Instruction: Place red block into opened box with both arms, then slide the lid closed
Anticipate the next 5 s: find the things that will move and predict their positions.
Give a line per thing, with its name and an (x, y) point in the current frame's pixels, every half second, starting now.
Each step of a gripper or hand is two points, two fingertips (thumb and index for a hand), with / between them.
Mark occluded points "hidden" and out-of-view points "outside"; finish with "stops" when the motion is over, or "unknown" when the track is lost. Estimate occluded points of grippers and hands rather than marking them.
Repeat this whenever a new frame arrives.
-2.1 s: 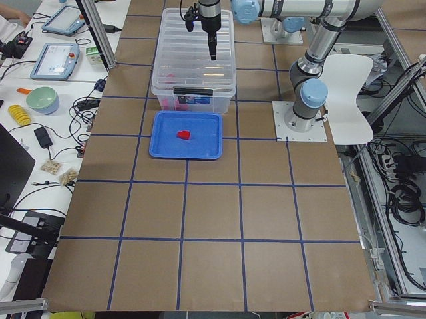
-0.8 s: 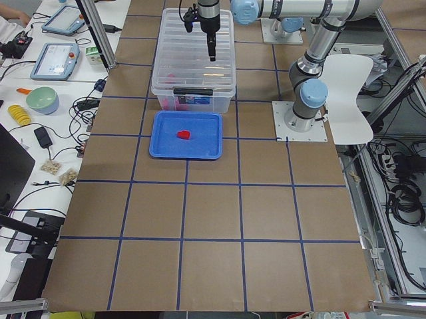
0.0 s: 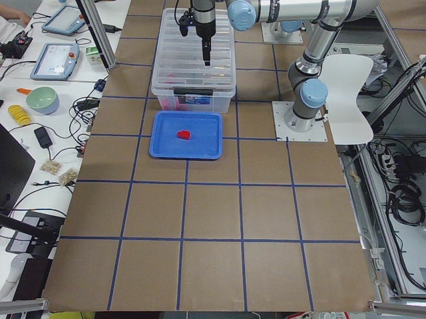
red block: (184, 135) (184, 135) (184, 135) (184, 135) (184, 135) (184, 135) (184, 135) (183, 135) (183, 134) (183, 132) (184, 115)
clear plastic box lid: (195, 49) (195, 46) (196, 42) (196, 40) (196, 35) (197, 30) (197, 25) (197, 23) (198, 20) stops
robot's left gripper: (207, 67)/(208, 53) (201, 93)/(202, 77) (193, 116)/(195, 100) (183, 135)/(186, 119) (184, 142)/(186, 126) (184, 144)/(187, 128) (184, 143)/(187, 127) (185, 145)/(188, 130) (187, 142)/(188, 136) (185, 139)/(186, 133) (185, 127)/(187, 121)
robot's right gripper: (195, 17)/(196, 8) (194, 14)/(195, 5) (193, 9)/(194, 1) (193, 7)/outside (193, 5)/outside (194, 3)/outside (195, 0)/outside outside outside outside outside

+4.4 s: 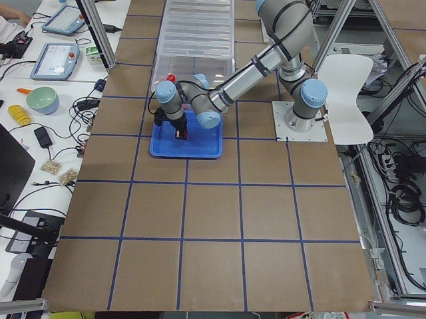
red block: (182, 134) (184, 117) (185, 100) (186, 88) (188, 82) (189, 77) (190, 79) (192, 83) hidden hidden hidden
human hand: (23, 23)/(26, 26) (23, 23)/(26, 26) (23, 23)/(26, 26) outside outside outside outside (18, 19)/(24, 15) (13, 19)/(20, 15) (14, 19)/(22, 15) (20, 19)/(28, 15)
robot's left gripper: (185, 139)/(187, 134) (185, 129)/(186, 124) (187, 109)/(189, 102) (189, 86)/(191, 81) (192, 78)/(193, 72) (193, 81)/(194, 76) (194, 82)/(195, 77) (196, 89)/(197, 84) (198, 94)/(199, 89) (199, 98)/(200, 93) (200, 100)/(201, 94)

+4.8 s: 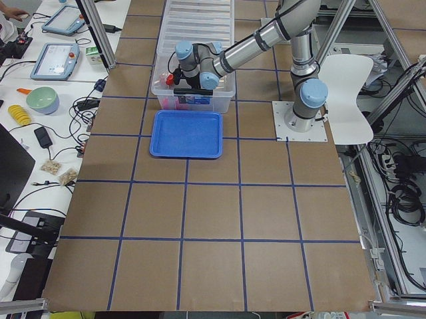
clear plastic box lid: (198, 19) (198, 19) (198, 19) (198, 19) (198, 19) (198, 19) (198, 19) (198, 19) (198, 21) (197, 26) (197, 30)
robot's left gripper: (200, 100)/(201, 94) (198, 100)/(200, 89) (193, 90)/(195, 76) (194, 72)/(196, 59) (201, 59)/(203, 46) (208, 57)/(210, 44) (209, 61)/(211, 47) stops
robot's right gripper: outside outside outside outside outside outside outside outside outside outside (200, 2)/outside

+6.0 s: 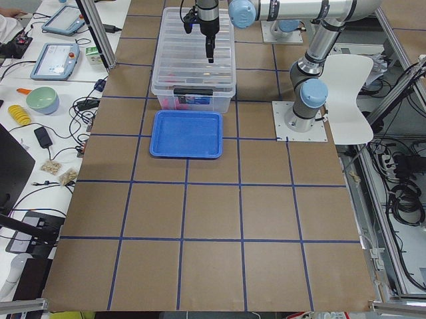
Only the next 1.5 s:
robot's right gripper: (199, 9)/outside outside outside outside

